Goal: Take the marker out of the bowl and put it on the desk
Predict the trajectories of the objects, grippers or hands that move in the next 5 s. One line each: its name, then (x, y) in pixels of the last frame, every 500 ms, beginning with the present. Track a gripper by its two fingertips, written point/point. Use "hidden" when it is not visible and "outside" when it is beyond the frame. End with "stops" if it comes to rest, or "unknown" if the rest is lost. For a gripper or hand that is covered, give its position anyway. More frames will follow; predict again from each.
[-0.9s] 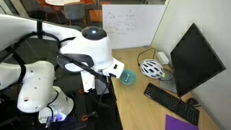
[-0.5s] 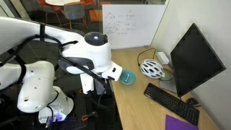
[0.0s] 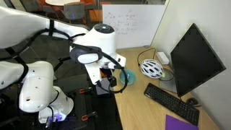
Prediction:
blue and white marker: (127, 78) (127, 78) (127, 78) (127, 78) (127, 78) (127, 78) (127, 78) (128, 76) (131, 76) (135, 96) (134, 102)
gripper: (113, 86)/(106, 75) (127, 80)/(118, 74) (130, 78)/(122, 75) (131, 78)/(122, 75) (128, 77)/(120, 74) (129, 77)/(126, 77) (130, 77)/(127, 77) (130, 74)/(128, 74) (133, 73)/(131, 72) (139, 94)/(137, 93) (135, 97)/(133, 97)

